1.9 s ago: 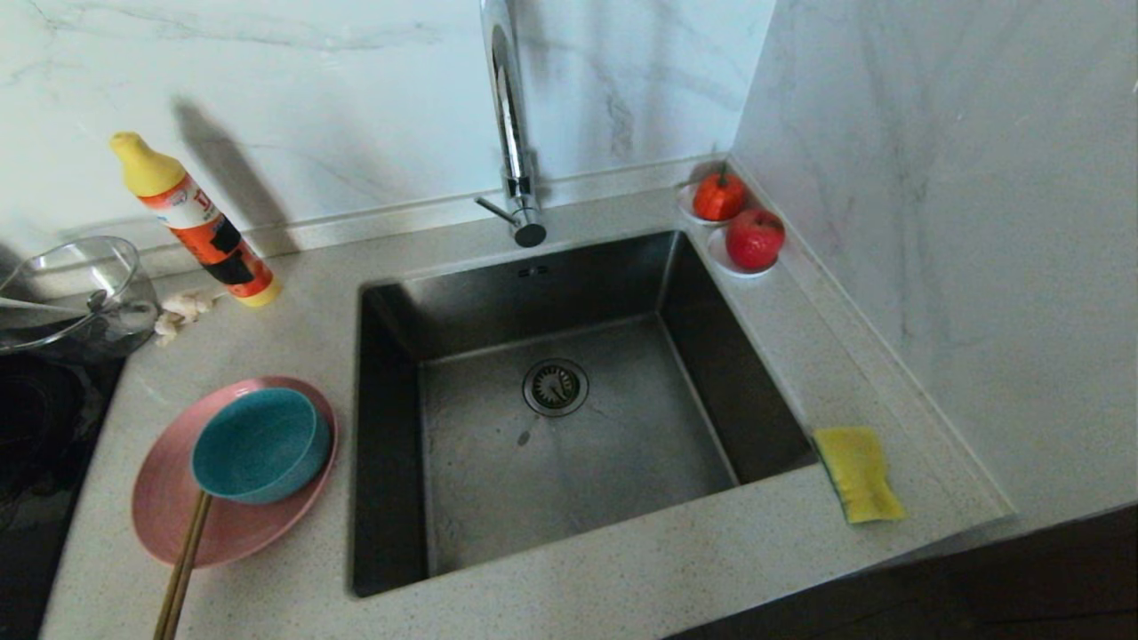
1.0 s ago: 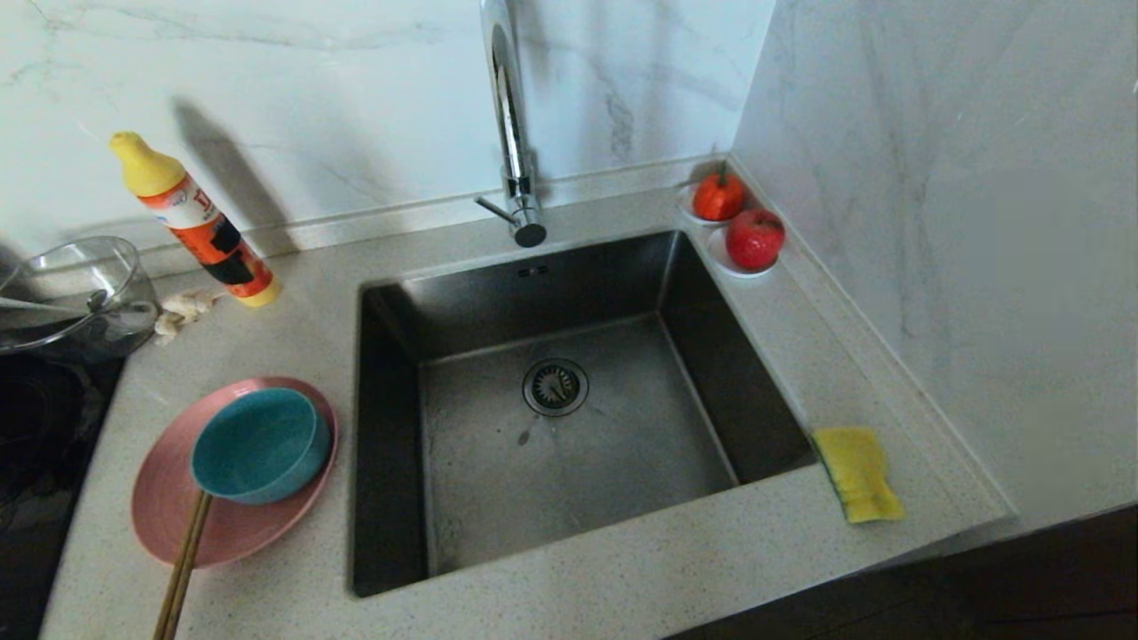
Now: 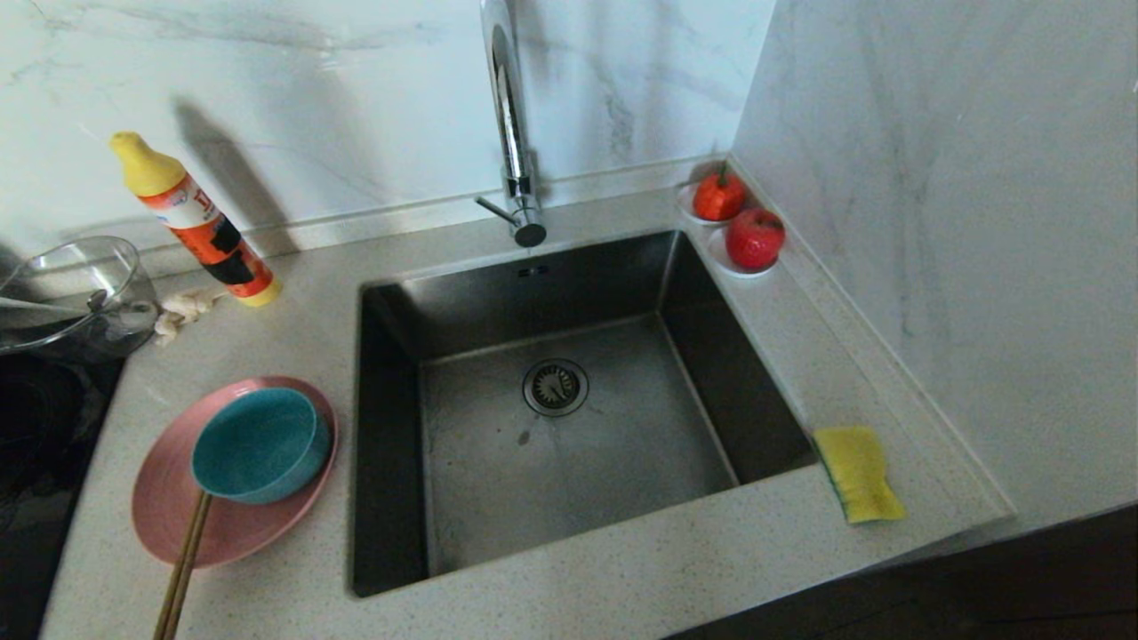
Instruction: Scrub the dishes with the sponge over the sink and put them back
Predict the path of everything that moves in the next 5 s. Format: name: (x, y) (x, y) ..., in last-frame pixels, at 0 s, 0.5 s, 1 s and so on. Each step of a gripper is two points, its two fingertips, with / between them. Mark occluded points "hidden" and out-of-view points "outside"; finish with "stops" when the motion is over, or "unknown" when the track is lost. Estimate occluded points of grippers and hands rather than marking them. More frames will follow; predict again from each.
robot's left gripper: outside outside (111, 243)/(113, 243) (206, 279)/(208, 279) (208, 299)/(262, 279) (190, 306)/(266, 272) (189, 296)/(271, 258) (198, 277)/(279, 240) (191, 259)/(273, 224) (204, 254)/(283, 222) (213, 254)/(291, 224)

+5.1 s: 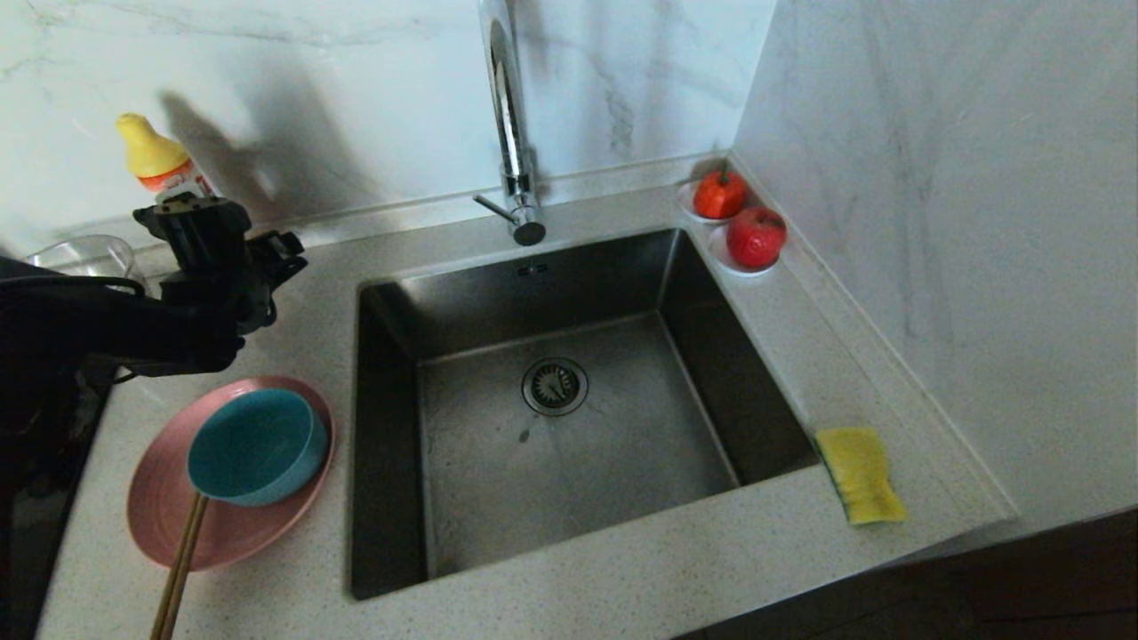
orange and yellow dish soap bottle: (204, 210) (204, 211) (212, 207) (215, 208) (189, 177) (121, 96) (61, 20) (96, 0) (144, 0) (220, 3) (308, 8)
robot's left gripper: (213, 251)/(291, 221) (208, 238)/(288, 210) (214, 240)/(279, 216) (230, 236)/(268, 222) (210, 211)/(250, 196) (143, 136)/(192, 119) (51, 3)/outside outside outside outside (380, 36)/(446, 55)

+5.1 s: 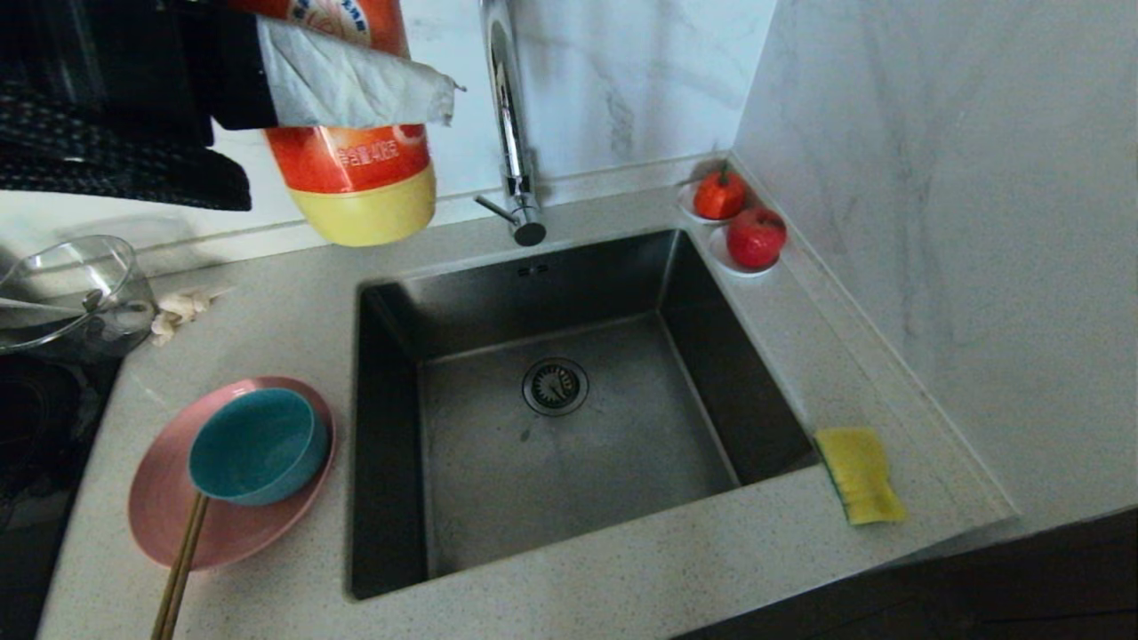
orange and yellow dish soap bottle: (320, 9) (496, 29) (658, 108) (761, 221) (820, 327) (834, 423) (816, 506) (800, 538) (793, 545) (792, 552) (798, 525)
robot's left gripper: (401, 40)/(468, 59) (559, 77)/(639, 105) (640, 229)/(703, 284) (693, 320)/(748, 381) (705, 395)/(748, 462) (711, 456)/(745, 526) (691, 508)/(713, 577) (692, 519)/(708, 587) (730, 522)/(748, 589) (728, 542)/(744, 609) (734, 517)/(758, 580)

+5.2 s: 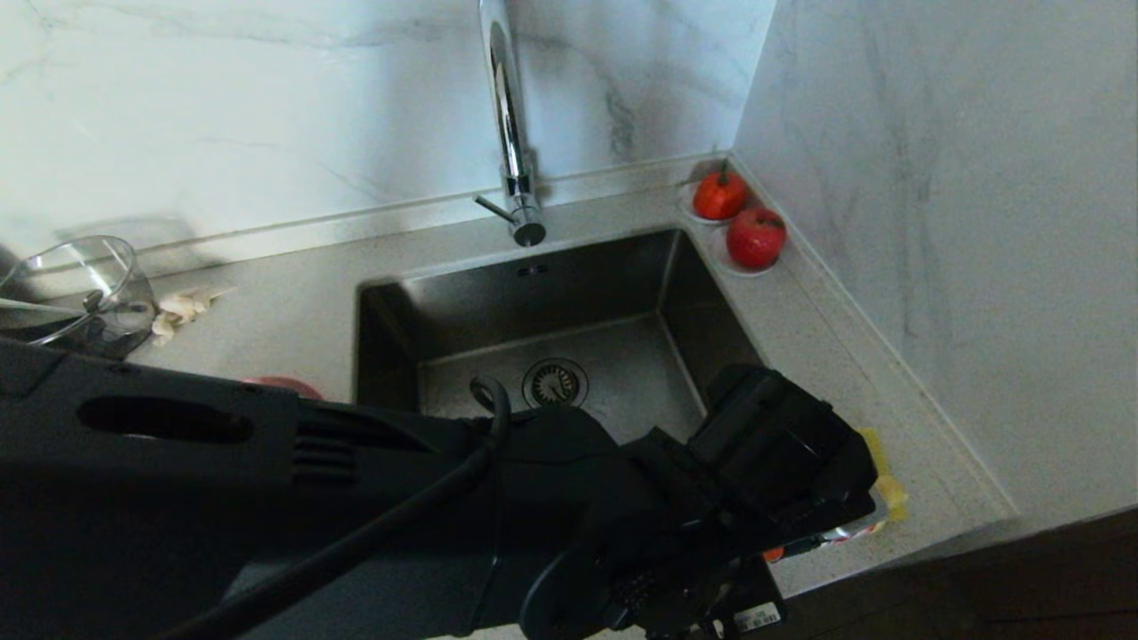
orange and yellow dish soap bottle: (804, 503) (795, 488) (791, 476) (789, 466) (786, 455) hidden hidden hidden hidden hidden (776, 26)
yellow sponge: (859, 475) (860, 474) (855, 460) (852, 452) stops
robot's left gripper: (740, 504)/(767, 564) (730, 494)/(757, 549) (729, 482)/(756, 535) (720, 469)/(746, 523) (722, 466)/(750, 518) (738, 449)/(776, 496) (755, 437)/(800, 479) (771, 409)/(823, 446) (776, 353)/(840, 382) (787, 236)/(869, 255) (770, 45)/(885, 34)

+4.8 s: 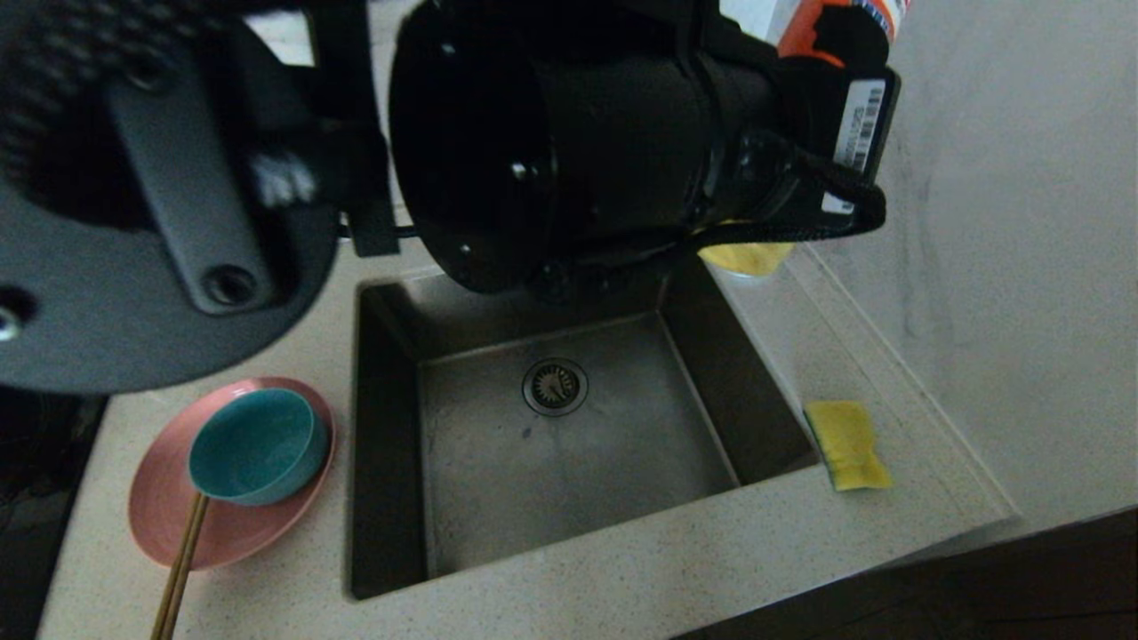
orange and yellow dish soap bottle: (830, 36) (694, 11) hidden hidden hidden hidden hidden (5, 37) (32, 86) (92, 144) (128, 165)
robot's left gripper: (783, 126)/(884, 130) outside outside outside outside outside outside outside/(18, 3) outside/(79, 113) (70, 185)/(137, 174) (112, 202)/(173, 193)

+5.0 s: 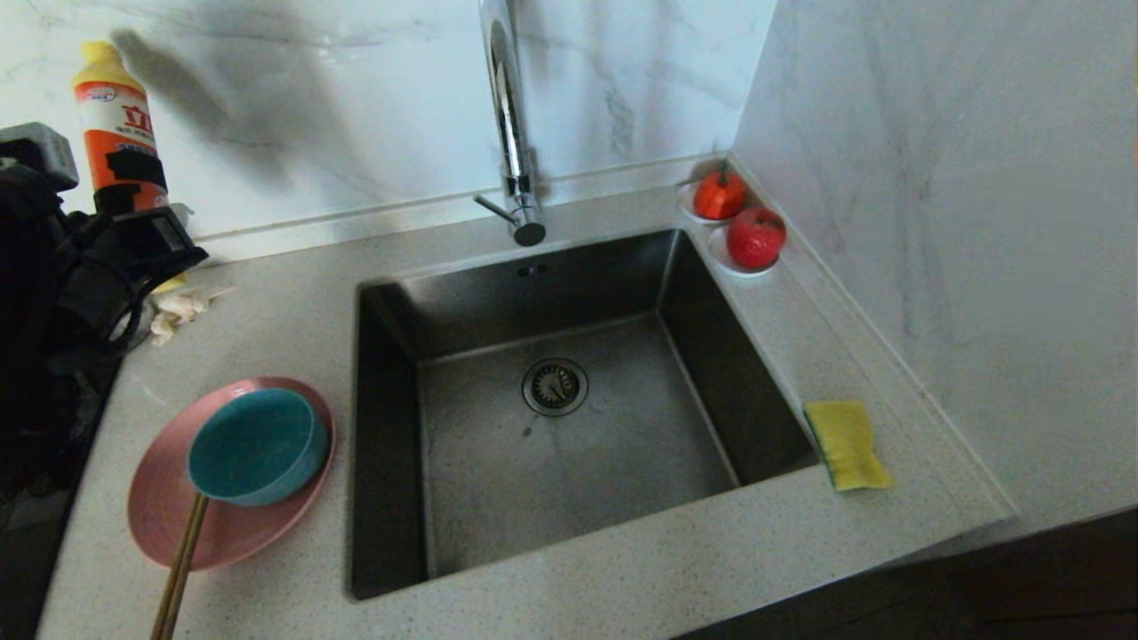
orange and yellow dish soap bottle: (128, 165) (153, 142) (165, 147) (177, 154) (187, 163) (191, 181) (196, 181) (198, 173) (206, 183) stops
robot's left gripper: (112, 202)/(173, 193) (137, 176)/(195, 168) (161, 191)/(215, 184) (178, 195)/(228, 189) (183, 203)/(232, 197) (181, 221)/(229, 214) (192, 221)/(239, 214) (197, 212)/(242, 201) (206, 217)/(248, 203) (204, 221)/(247, 208) (211, 229)/(252, 216)

